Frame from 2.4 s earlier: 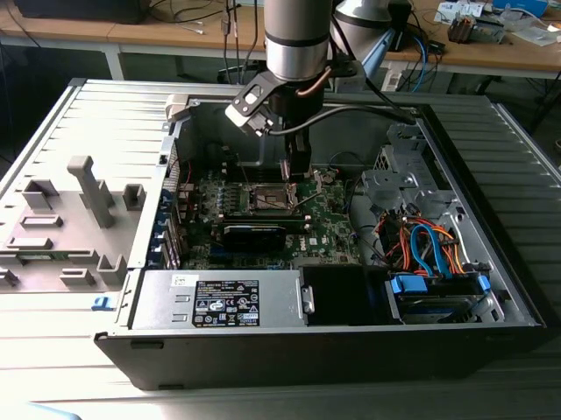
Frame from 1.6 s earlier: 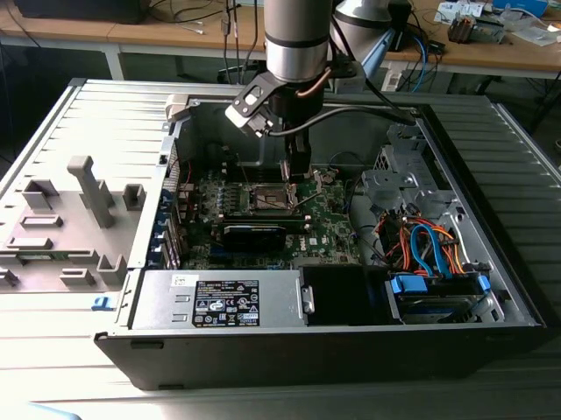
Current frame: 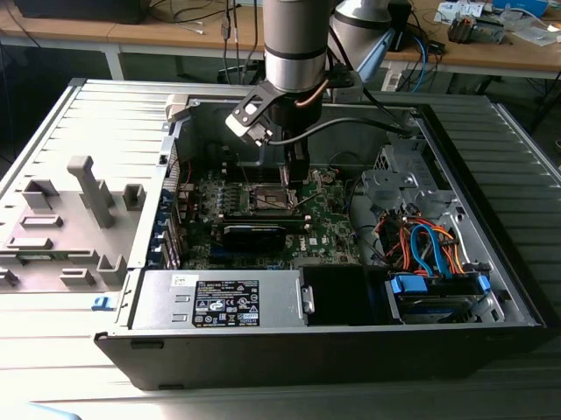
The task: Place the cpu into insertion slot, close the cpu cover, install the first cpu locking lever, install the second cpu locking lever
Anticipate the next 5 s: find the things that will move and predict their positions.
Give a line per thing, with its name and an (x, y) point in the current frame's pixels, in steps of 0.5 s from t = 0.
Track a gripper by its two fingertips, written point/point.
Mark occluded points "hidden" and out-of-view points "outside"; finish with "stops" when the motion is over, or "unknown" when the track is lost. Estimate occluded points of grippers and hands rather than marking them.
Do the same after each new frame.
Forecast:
gripper: (295, 187)/(292, 168) (295, 187)/(292, 169) (294, 188)/(291, 169) (290, 188)/(287, 169) (288, 187)/(286, 168) (286, 187)/(284, 168) (284, 187)/(282, 168) stops

